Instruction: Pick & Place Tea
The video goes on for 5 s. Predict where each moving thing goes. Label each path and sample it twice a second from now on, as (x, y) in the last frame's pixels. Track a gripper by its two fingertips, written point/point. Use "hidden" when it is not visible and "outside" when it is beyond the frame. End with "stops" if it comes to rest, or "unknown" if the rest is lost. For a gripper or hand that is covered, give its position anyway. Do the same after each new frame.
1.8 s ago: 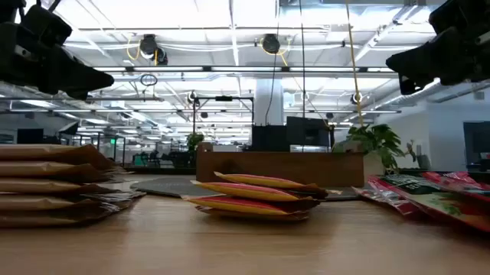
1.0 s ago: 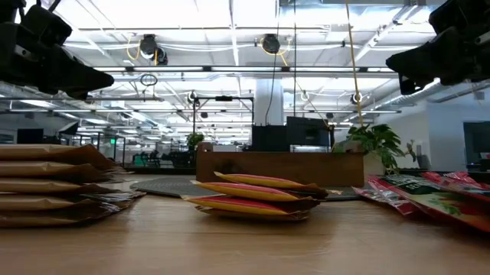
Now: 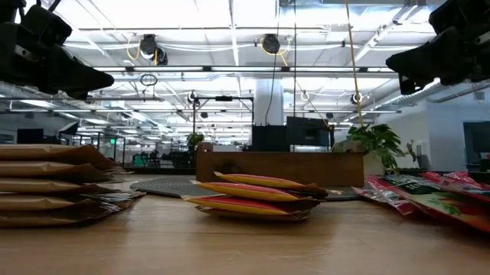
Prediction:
left gripper: (113, 80)/(109, 79) (113, 80)/(109, 79) (113, 80)/(109, 79) (113, 80)/(109, 79) (113, 80)/(109, 79) (113, 80)/(109, 79) (113, 80)/(109, 79) (111, 73)/(108, 72) (106, 37)/(103, 37) (111, 14)/(108, 16) (133, 11)/(129, 15)

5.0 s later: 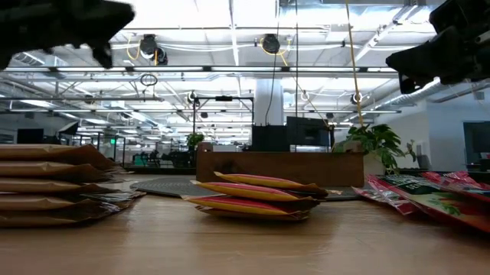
left gripper: (133, 11)/(129, 15) (241, 34)/(237, 36) outside (476, 13)/(465, 19) (476, 56)/(465, 60) (466, 120)/(457, 121) (461, 140)/(453, 140) (459, 146)/(451, 147) (461, 161)/(452, 161) (475, 208)/(467, 201) (485, 241)/(477, 229)
right gripper: (387, 60)/(390, 62) (392, 51)/(394, 54) (428, 33)/(422, 31) (476, 84)/(457, 62) (478, 126)/(446, 114) (482, 158)/(445, 150) (481, 176)/(441, 172) (477, 181)/(444, 178) (475, 186)/(447, 183) outside outside

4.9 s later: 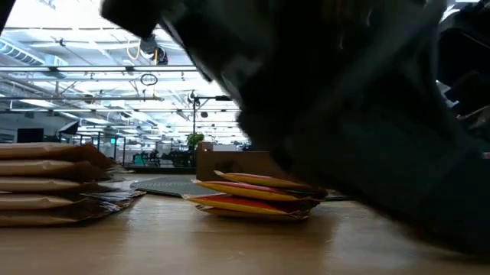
red tea packet: hidden hidden hidden hidden (476, 180) (415, 150) (353, 119) (327, 111) (323, 118) (323, 128) (328, 145)
left gripper: (487, 246)/(479, 233) (479, 223)/(470, 214) (471, 210)/(463, 204) (462, 205)/(456, 200) (462, 198)/(455, 195) outside outside outside outside outside outside
right gripper: outside (479, 191)/(453, 186) (476, 191)/(454, 186) (472, 191)/(456, 186) (462, 163)/(455, 160) (404, 134)/(398, 131) (345, 105)/(342, 102) (321, 97)/(319, 94) (320, 103)/(318, 100) (321, 112)/(320, 109) (329, 131)/(327, 128)

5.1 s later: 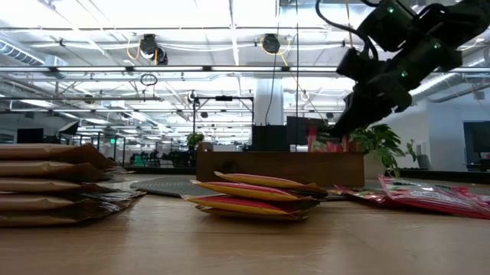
red tea packet: (329, 148) (325, 157) (323, 163) (323, 163) (323, 163) (323, 163) (325, 163) (330, 163) hidden hidden hidden
wooden box: (279, 168) (279, 168) (279, 168) (279, 168) (279, 168) (279, 168) (281, 168) (289, 168) stops
left gripper: outside outside (302, 17)/(296, 16) (251, 55)/(247, 54) (200, 106)/(197, 104) (201, 141)/(197, 139) (200, 145)/(196, 144) (208, 164)/(204, 162) (216, 163)/(212, 161) (227, 116)/(223, 114) (252, 98)/(247, 97)
right gripper: (330, 135)/(328, 132) (328, 131)/(325, 127) (336, 123)/(335, 118) (358, 116)/(359, 110) (371, 124)/(373, 119) (375, 137)/(375, 132) (367, 157)/(368, 152) (360, 162)/(361, 157) (357, 167)/(358, 163) (359, 124)/(358, 119) (350, 130)/(346, 125)

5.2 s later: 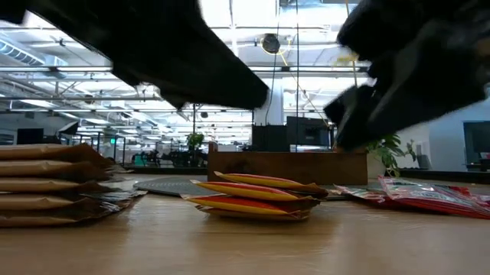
yellow tea packet: (268, 182) (268, 182) (287, 170) (286, 167) (288, 171) (284, 167) (281, 162) (277, 158) (284, 154) (295, 127) (322, 12)
yellow tea packet: (253, 192) (253, 192) (269, 183) (268, 183) (269, 185) (270, 183) (271, 182) (272, 180) (280, 189) (289, 197) (301, 207)
yellow tea packet: (249, 205) (249, 205) (256, 205) (259, 208) (259, 208) (259, 208) (259, 207) (259, 207) (268, 209) (277, 210) (286, 208)
pile of red tea packets: (425, 198) (425, 198) (425, 198) (425, 198) (425, 198) (423, 198) (421, 199) (419, 199) (409, 197) (402, 196) (400, 196)
left gripper: (265, 99)/(260, 98) (256, 127)/(252, 125) (240, 180)/(235, 178) (238, 182)/(233, 179) (243, 183)/(237, 180) (240, 183)/(235, 180) (237, 183)/(232, 180) (234, 183)/(229, 180) (248, 181)/(243, 177) (263, 155)/(258, 152) (286, 34)/(281, 32)
right gripper: (343, 146)/(338, 140) (327, 165)/(320, 159) (331, 154)/(319, 150) (332, 170)/(320, 151) (371, 180)/(333, 157) (364, 176)/(331, 152) (356, 172)/(329, 147) (348, 167)/(328, 143) (329, 152)/(321, 137) (320, 118)/(320, 110) (348, 8)/(345, 2)

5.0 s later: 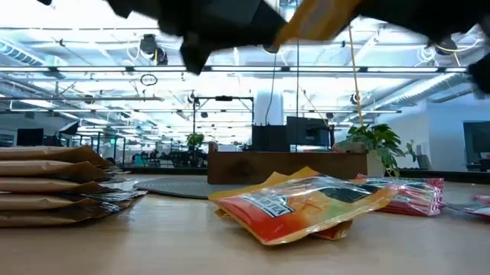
yellow tea packet: (322, 12) hidden hidden hidden hidden hidden hidden (354, 6) (350, 20) (344, 43) (337, 53)
yellow tea packet: (301, 207) (282, 208) (274, 212) stops
left gripper: (286, 34)/(281, 32) (312, 4)/(307, 4) (322, 10)/(317, 10) outside outside outside outside outside outside (353, 44)/(339, 40) (347, 55)/(335, 50)
right gripper: (348, 8)/(345, 2) outside outside outside outside outside outside outside outside (366, 29)/(364, 22) (358, 40)/(354, 33)

